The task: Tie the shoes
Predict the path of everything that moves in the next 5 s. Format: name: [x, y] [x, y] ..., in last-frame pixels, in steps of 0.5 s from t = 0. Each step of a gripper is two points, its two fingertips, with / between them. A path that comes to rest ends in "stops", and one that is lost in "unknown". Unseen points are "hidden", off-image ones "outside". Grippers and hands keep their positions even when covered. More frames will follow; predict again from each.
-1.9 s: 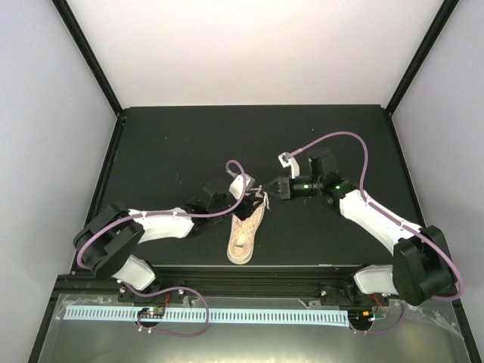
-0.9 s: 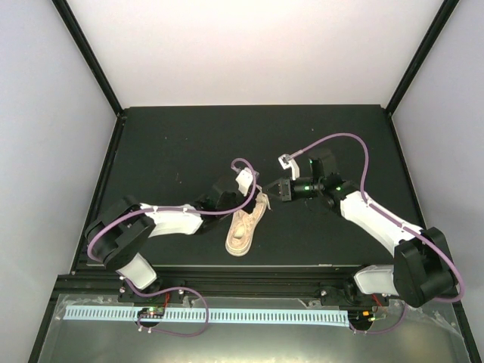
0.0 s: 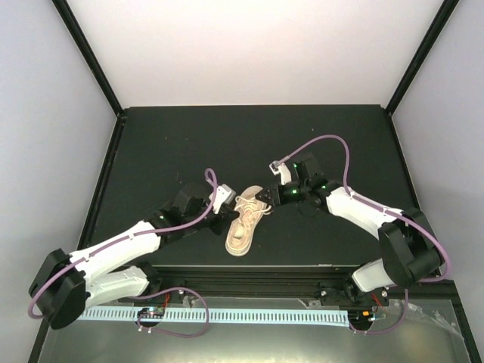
cream shoelace: [250, 207] [244, 205] [244, 205] [245, 206] [249, 210] [249, 212] [259, 213] [263, 213] [263, 213] [264, 213] [262, 207]
robot's left gripper: [238, 214]/[238, 214] [222, 209]/[223, 209] [222, 209]/[223, 209] [216, 203]/[216, 203] [185, 209]/[185, 209] [175, 209]/[175, 208] [194, 209]/[210, 211] [225, 219]/[234, 223] [230, 214]/[237, 218] [237, 215]/[237, 216] [244, 212]/[244, 212]
robot's right gripper: [257, 197]/[262, 196] [269, 210]/[278, 208] [258, 213]/[265, 208] [269, 212]/[269, 212] [317, 210]/[317, 210] [320, 216]/[321, 216] [315, 212]/[315, 212] [313, 212]/[313, 212] [311, 212]/[311, 212] [311, 212]/[311, 212] [310, 192]/[310, 192]

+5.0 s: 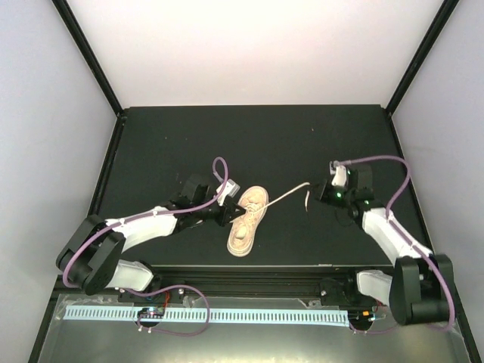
cream shoelace: [262, 206] [247, 201] [249, 207] [248, 208] [247, 208] [245, 207] [241, 208] [240, 208] [241, 210] stops
robot's left gripper: [244, 211]/[245, 211] [247, 209]/[247, 209] [246, 210]/[247, 210] [249, 209]/[249, 210] [250, 209]/[250, 209] [248, 211]/[250, 212] [225, 222]/[241, 228] [231, 236]/[246, 239] [239, 229]/[253, 235] [216, 189]/[231, 194] [218, 202]/[231, 208]
robot's right gripper: [308, 187]/[308, 187] [228, 170]/[237, 169] [254, 199]/[264, 196] [250, 207]/[253, 202] [248, 208]/[250, 205] stops

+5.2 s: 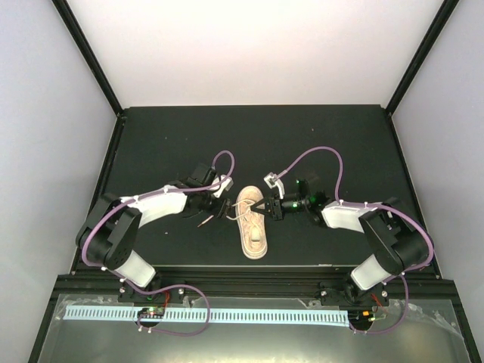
cream shoelace: [239, 213] [240, 213] [242, 212] [242, 212] [242, 212] [248, 219] [257, 227] [257, 227] [255, 225] stops
robot's left gripper: [219, 205]/[232, 211] [224, 200]/[237, 208] [230, 201]/[239, 207] [234, 202]/[235, 202] [228, 205]/[228, 206] [240, 243]/[240, 243] [273, 246]/[276, 248] [245, 214]/[258, 222] [247, 214]/[252, 218] [250, 213]/[253, 216] [251, 212]/[254, 215]

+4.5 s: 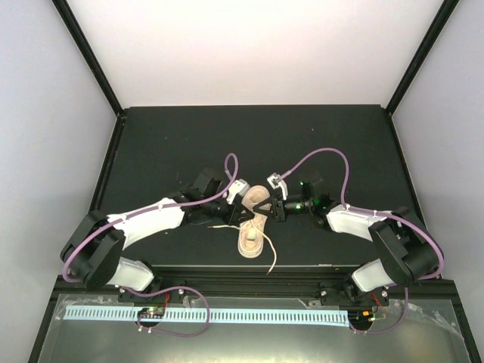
robot's left gripper: [250, 214]/[253, 216] [251, 212]/[254, 215] [250, 207]/[250, 208] [250, 209]/[251, 209] [250, 210]/[250, 210] [249, 213]/[250, 213] [248, 231]/[248, 231] [240, 235]/[245, 241] [235, 217]/[244, 221] [246, 217]/[250, 219] [247, 218]/[249, 219]
robot's right gripper: [254, 209]/[254, 209] [254, 209]/[254, 209] [254, 209]/[256, 206] [267, 223]/[275, 218] [262, 241]/[267, 238] [266, 230]/[266, 230] [263, 215]/[264, 215] [259, 222]/[259, 222] stops

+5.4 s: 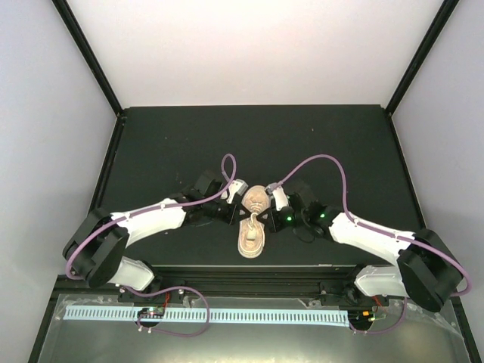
robot's left gripper: [250, 214]/[250, 215] [248, 213]/[248, 214] [249, 215]/[249, 215] [250, 217]/[252, 219] [238, 207]/[246, 211] [240, 212]/[246, 214] [233, 207]/[240, 208] [238, 214]/[244, 215] [242, 215]/[247, 217] [243, 215]/[249, 217] [247, 215]/[251, 217]

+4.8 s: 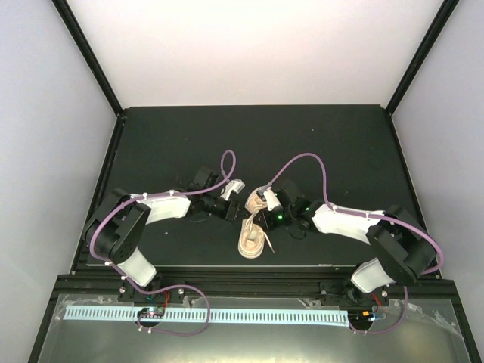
robot's left gripper: [246, 215]/[251, 217] [249, 215]/[253, 217] [250, 217]/[253, 219] [250, 216]/[254, 218] [245, 205]/[255, 209] [239, 205]/[249, 207] [242, 214]/[250, 215] [245, 213]/[252, 214] [245, 212]/[252, 213] [247, 211]/[253, 212] [250, 215]/[254, 216]

